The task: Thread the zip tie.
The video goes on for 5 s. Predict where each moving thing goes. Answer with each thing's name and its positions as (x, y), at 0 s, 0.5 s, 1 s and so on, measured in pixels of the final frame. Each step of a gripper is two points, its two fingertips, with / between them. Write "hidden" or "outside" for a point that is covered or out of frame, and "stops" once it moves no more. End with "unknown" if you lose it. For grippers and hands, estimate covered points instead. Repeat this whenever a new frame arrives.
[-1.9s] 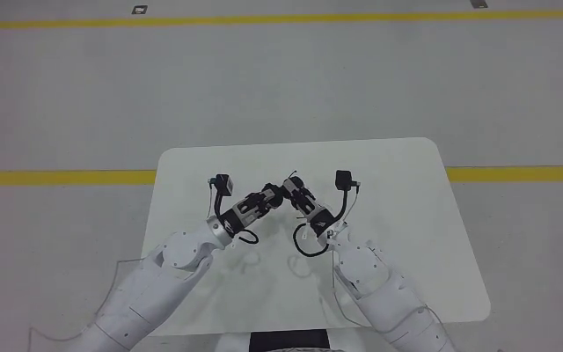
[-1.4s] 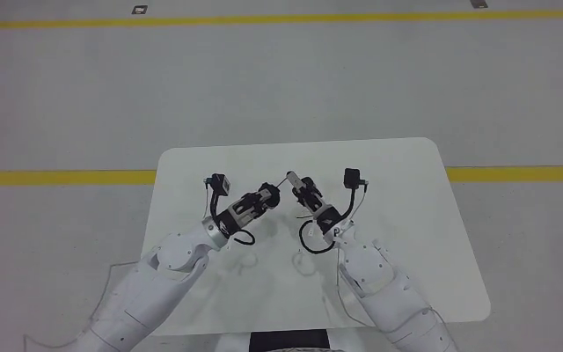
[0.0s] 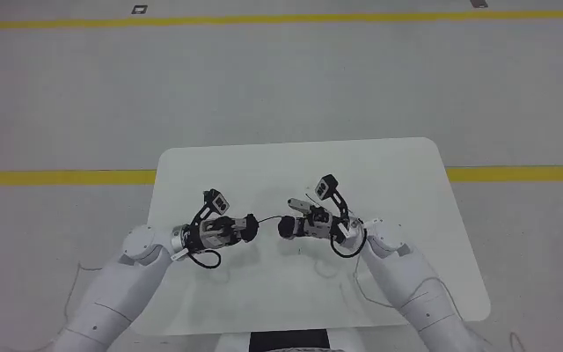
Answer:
robot's left gripper: (259, 223)/(259, 223) (253, 225)/(253, 225) (252, 229)/(251, 229) (252, 229)/(251, 229) (252, 229)/(251, 229) (252, 229)/(251, 229) (255, 229)/(254, 229) (257, 234)/(252, 224) (260, 246)/(243, 213) (260, 241)/(241, 210) (264, 237)/(244, 210)
robot's right gripper: (292, 200)/(279, 227) (297, 202)/(278, 236) (296, 201)/(275, 238) (284, 210)/(271, 235) (274, 220)/(272, 223) (274, 219)/(273, 220) (277, 219)/(277, 220) (278, 219)/(277, 219) (275, 220)/(275, 220) (279, 211)/(278, 212) (276, 211)/(276, 211)

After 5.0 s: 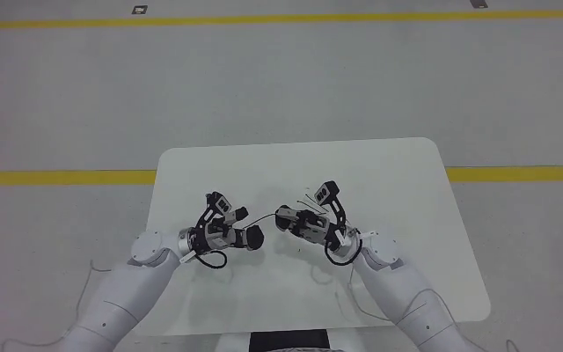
black zip tie: (259, 219) (257, 223) (258, 224) (259, 225) (259, 227) (258, 228) (256, 230) (253, 231) (249, 230) (243, 227) (237, 223)
robot's left gripper: (264, 237)/(244, 210) (265, 238)/(246, 212) (267, 238)/(249, 213) (270, 232)/(264, 222) (271, 233)/(268, 227) (270, 231)/(268, 229) (270, 231)/(269, 230) (268, 229)/(268, 229) (264, 226)/(264, 226) (262, 221)/(262, 221) (243, 215)/(243, 215)
robot's right gripper: (276, 211)/(276, 211) (273, 214)/(273, 214) (271, 213)/(271, 214) (271, 217)/(271, 218) (275, 221)/(275, 221) (272, 227)/(272, 227) (271, 229)/(271, 229) (271, 229)/(271, 229) (298, 205)/(291, 221) (308, 196)/(301, 212) (288, 212)/(320, 201)

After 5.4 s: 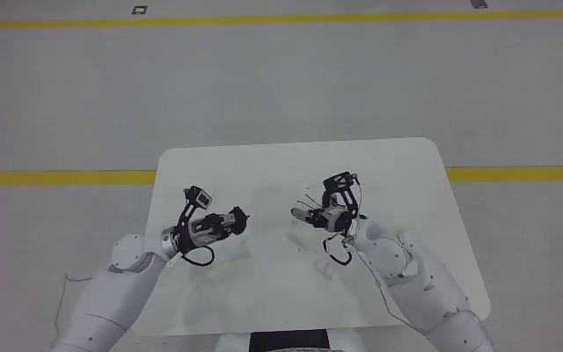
robot's right gripper: (290, 212)/(325, 197) (293, 221)/(330, 194) (285, 225)/(319, 193) (286, 237)/(316, 201) (292, 232)/(322, 197) (302, 219)/(311, 208) (306, 211)/(313, 204) (308, 209)/(311, 205) (308, 207)/(312, 202) (310, 203)/(310, 202) (305, 208)/(306, 207)

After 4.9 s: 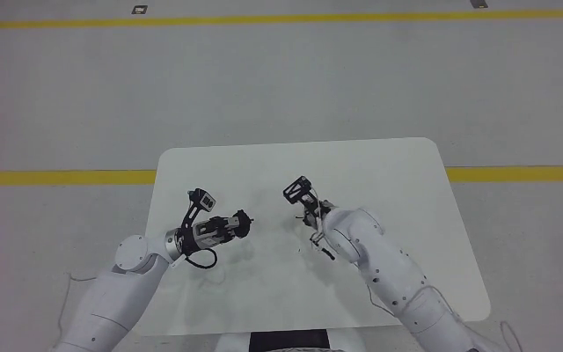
black zip tie: (236, 224) (236, 224) (236, 224) (245, 220) stops
black zip tie: hidden (305, 207) (304, 205) (282, 198) (279, 197) (277, 197) (271, 196) (268, 196) stops
robot's left gripper: (251, 219)/(250, 219) (251, 219)/(250, 219) (251, 219)/(251, 219) (259, 214)/(259, 214) (260, 208)/(260, 208) (260, 215)/(260, 215) (260, 215)/(260, 215) (260, 215)/(260, 215) (260, 209)/(260, 209) stops
robot's right gripper: (307, 207)/(307, 207) (295, 208)/(295, 208) (293, 206)/(293, 206) (275, 194)/(275, 194) (274, 194)/(274, 193) (274, 194)/(274, 193) (268, 192)/(268, 192) (265, 190)/(266, 190) (264, 191)/(265, 191) stops

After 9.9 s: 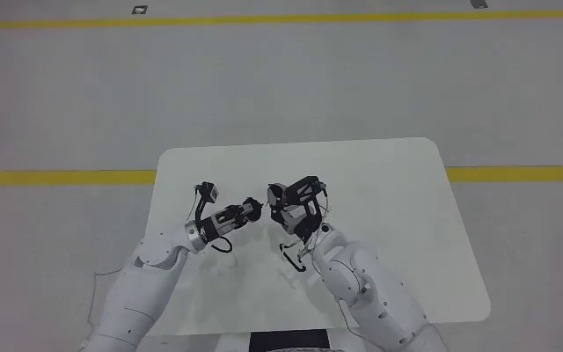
black zip tie: (247, 211) (247, 212) (246, 213) (243, 215) (240, 217) (238, 221) stops
black zip tie: (270, 194) (270, 194) (270, 194) (270, 194) (270, 194) (270, 194) (268, 195) (266, 199) (263, 201) (260, 203) (259, 204)
robot's left gripper: (261, 204)/(261, 204) (261, 205)/(261, 205) (261, 205)/(261, 205) (265, 210)/(265, 210) (257, 212)/(257, 212) (253, 216)/(253, 216) stops
robot's right gripper: (267, 189)/(267, 189) (267, 189)/(267, 189) (267, 189)/(267, 189) (267, 189)/(267, 189) (267, 189)/(267, 189) (267, 189)/(267, 189) (265, 190)/(265, 190) (262, 194)/(262, 194) (261, 194)/(261, 194) (257, 198)/(257, 198) (257, 199)/(257, 199)

